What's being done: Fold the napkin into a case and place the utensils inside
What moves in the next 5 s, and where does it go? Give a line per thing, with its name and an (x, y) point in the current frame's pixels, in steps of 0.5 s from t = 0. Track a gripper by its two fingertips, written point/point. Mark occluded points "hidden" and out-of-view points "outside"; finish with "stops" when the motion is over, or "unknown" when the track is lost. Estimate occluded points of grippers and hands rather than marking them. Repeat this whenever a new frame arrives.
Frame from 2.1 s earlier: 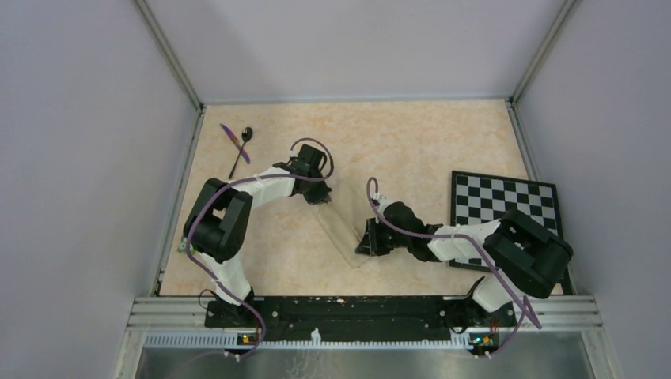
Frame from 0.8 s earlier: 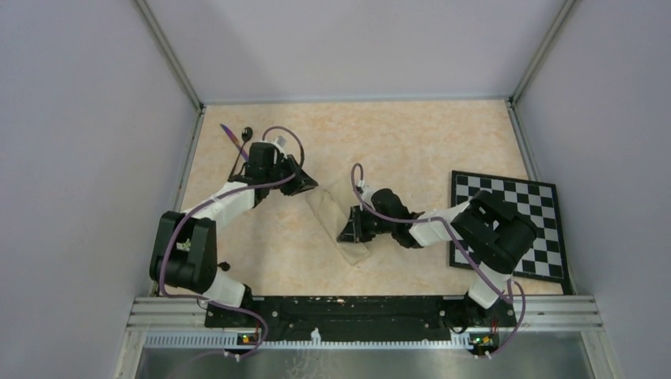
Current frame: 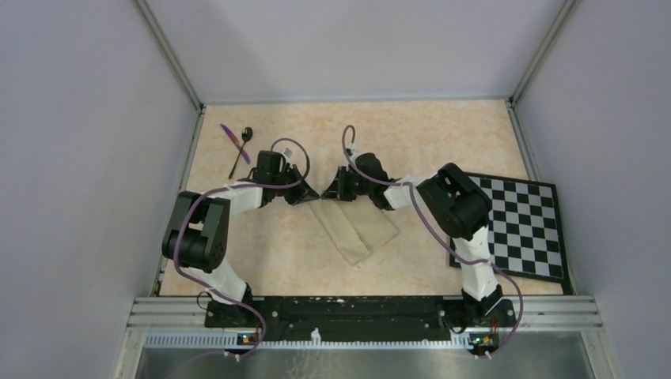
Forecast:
beige cloth napkin: (353, 221) (354, 219) (354, 219) (354, 219) (354, 219) (354, 219) (348, 224) (343, 228) stops
robot's left gripper: (319, 196)/(319, 196) (320, 198)/(320, 198) (322, 198)/(322, 198) (323, 198)/(323, 198) (324, 196)/(324, 196) (317, 186)/(333, 180) (339, 237)/(363, 238) (363, 250)/(386, 257) (362, 252)/(377, 257) (363, 254)/(363, 254) (364, 249)/(364, 249)
robot's right gripper: (322, 195)/(323, 195) (326, 195)/(328, 195) (320, 208)/(321, 208) (327, 227)/(328, 227) (364, 269)/(366, 269) (386, 204)/(397, 206) (372, 233)/(381, 234) (413, 212)/(429, 219) (412, 215)/(428, 222) (396, 219)/(412, 225) (367, 221)/(378, 229)

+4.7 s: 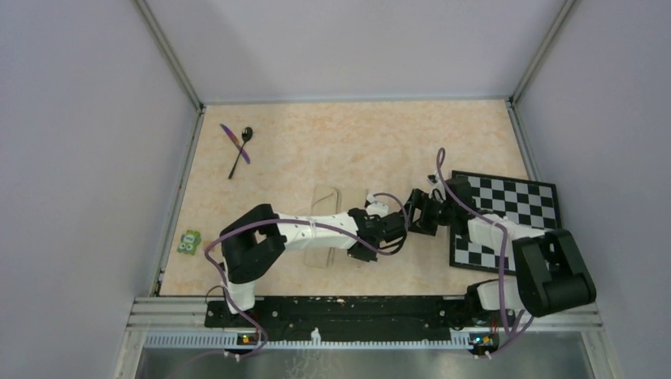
beige cloth napkin: (339, 227) (344, 229) (344, 229) (347, 228) (351, 225) (355, 222) (347, 218) (346, 219) (347, 224) stops
robot's left gripper: (361, 255)/(361, 255) (364, 250)/(364, 250) (366, 251)/(366, 251) (347, 223)/(359, 222) (332, 205)/(334, 204) (338, 204)/(338, 204) (341, 206)/(341, 206) (340, 208)/(340, 208) (329, 207)/(331, 206) (331, 210)/(331, 210) (322, 209)/(327, 206)
robot's right gripper: (391, 221)/(406, 227) (363, 221)/(373, 229) (364, 216)/(367, 218) (366, 214)/(366, 214) (369, 211)/(369, 211) (373, 205)/(374, 205) (349, 198)/(349, 198) (334, 206)/(334, 206) (333, 214)/(333, 214) (334, 223)/(334, 223) (333, 222)/(333, 222)

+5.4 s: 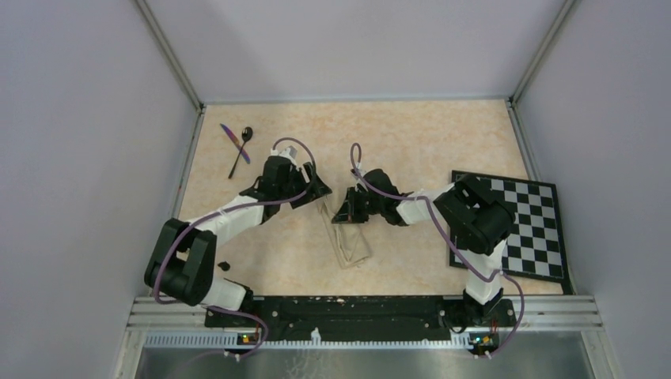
robot's left gripper: (314, 198)/(331, 191) (325, 196)/(327, 195) (325, 196)/(325, 196) (328, 198)/(328, 198) (328, 197)/(328, 197) (328, 197)/(328, 197) (324, 198)/(329, 195) (306, 206)/(319, 201) (317, 201)/(323, 201) (320, 204)/(327, 204) (320, 205)/(327, 206)
robot's right gripper: (333, 221)/(333, 221) (333, 221)/(333, 221) (324, 211)/(337, 205) (321, 207)/(331, 201) (321, 207)/(328, 203) (318, 207)/(326, 203) (323, 205)/(324, 205) (327, 205)/(327, 205) stops

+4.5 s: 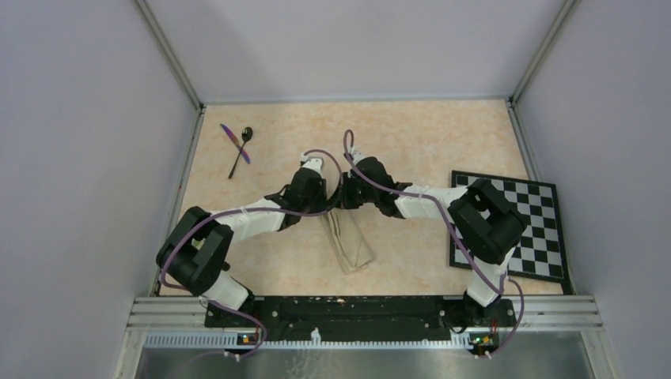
robot's left gripper: (321, 204)/(327, 204) (320, 205)/(327, 206) (323, 204)/(323, 204) (323, 202)/(323, 202) (324, 202)/(324, 202) (321, 205)/(321, 205) (321, 204)/(321, 204) (321, 204)/(321, 204) (321, 204)/(321, 204) (316, 206)/(316, 206) (314, 210)/(314, 210)
robot's right gripper: (328, 203)/(328, 203) (330, 204)/(330, 204) (331, 206)/(331, 206) (331, 213)/(331, 212) (327, 213)/(327, 213) (328, 222)/(333, 220) (327, 219)/(334, 214) (324, 213)/(330, 209) (326, 211)/(326, 211) (315, 214)/(320, 213) (318, 218)/(325, 215)

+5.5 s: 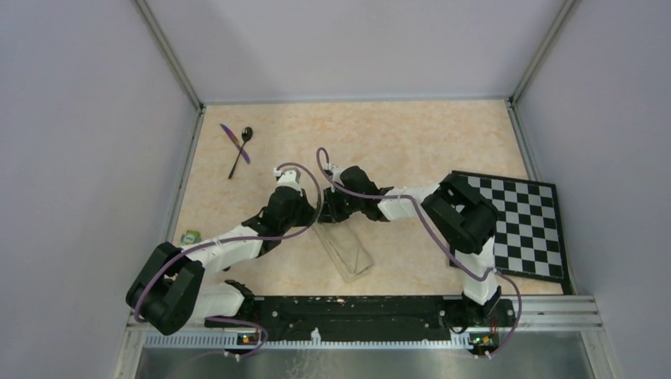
beige cloth napkin: (343, 244) (343, 243) (343, 243) (341, 243) (340, 243) (340, 244) (341, 244) (353, 224) (353, 226) stops
robot's left gripper: (314, 210)/(314, 210) (313, 208)/(313, 208) (313, 208)/(313, 208) (314, 207)/(314, 207) (312, 211)/(315, 210) (296, 213)/(305, 209) (309, 221)/(312, 220) (305, 223)/(312, 220) (309, 218)/(315, 215) (302, 222)/(311, 218) (312, 219)/(321, 215)
robot's right gripper: (318, 220)/(319, 220) (324, 210)/(331, 208) (321, 210)/(323, 210) (314, 214)/(315, 214) (309, 217)/(311, 217) (321, 213)/(323, 213) (317, 211)/(317, 211) (322, 210)/(324, 210) (317, 219)/(318, 219) (326, 205)/(328, 205) (327, 206)/(328, 206)

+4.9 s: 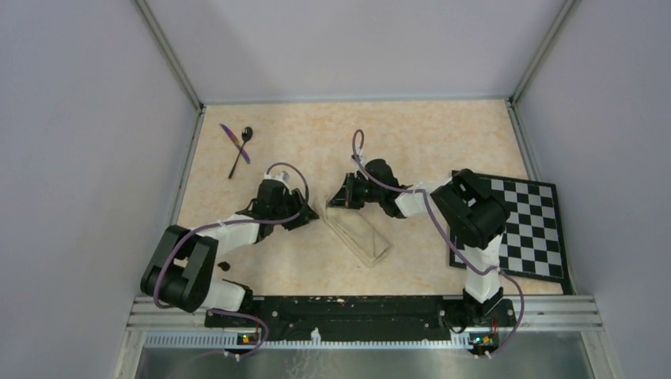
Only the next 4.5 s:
beige cloth napkin: (354, 231) (352, 229) (350, 227) (350, 227) (351, 228) (351, 228) (351, 229) (349, 230) (340, 237) (331, 243)
robot's left gripper: (309, 221)/(318, 216) (307, 216)/(318, 211) (302, 209)/(312, 204) (306, 204)/(316, 200) (305, 218)/(315, 213) (303, 214)/(316, 209) (284, 217)/(299, 209) (271, 221)/(286, 210) (271, 221)/(286, 210) (263, 211)/(279, 201)
robot's right gripper: (328, 205)/(328, 205) (325, 206)/(325, 206) (325, 201)/(325, 201) (317, 202)/(317, 202) (320, 210)/(320, 210) (321, 217)/(329, 214) (333, 232)/(344, 217) (331, 236)/(341, 222) (334, 228)/(334, 228) (312, 234)/(313, 234)

